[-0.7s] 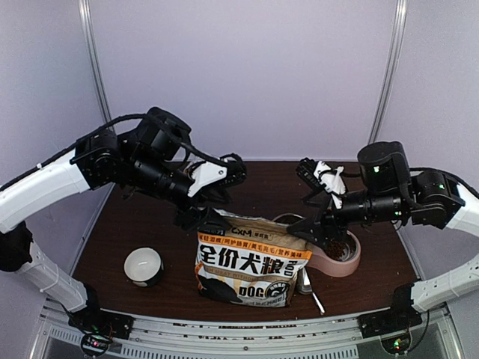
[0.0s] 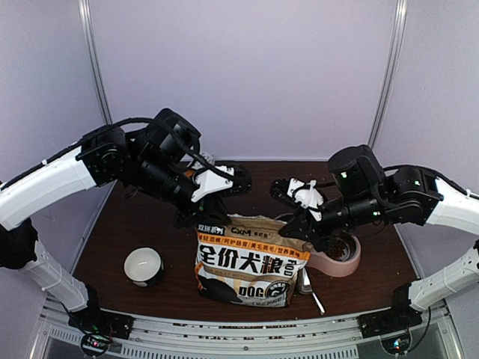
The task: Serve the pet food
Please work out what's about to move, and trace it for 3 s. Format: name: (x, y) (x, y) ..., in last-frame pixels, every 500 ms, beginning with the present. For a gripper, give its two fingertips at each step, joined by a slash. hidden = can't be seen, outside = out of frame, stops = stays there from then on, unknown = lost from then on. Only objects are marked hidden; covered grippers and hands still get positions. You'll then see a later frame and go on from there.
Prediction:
robot's left gripper: (230, 222)/(230, 222) (230, 217)/(229, 227) (231, 201)/(230, 227) (180, 124)/(195, 133) (98, 168)/(117, 161) (82, 216)/(102, 209) (86, 196)/(107, 192)
robot's right gripper: (281, 231)/(281, 231) (280, 238)/(285, 222) (282, 231)/(292, 204) (290, 164)/(314, 155) (337, 171)/(361, 174) (368, 197)/(391, 202) (370, 192)/(394, 197)

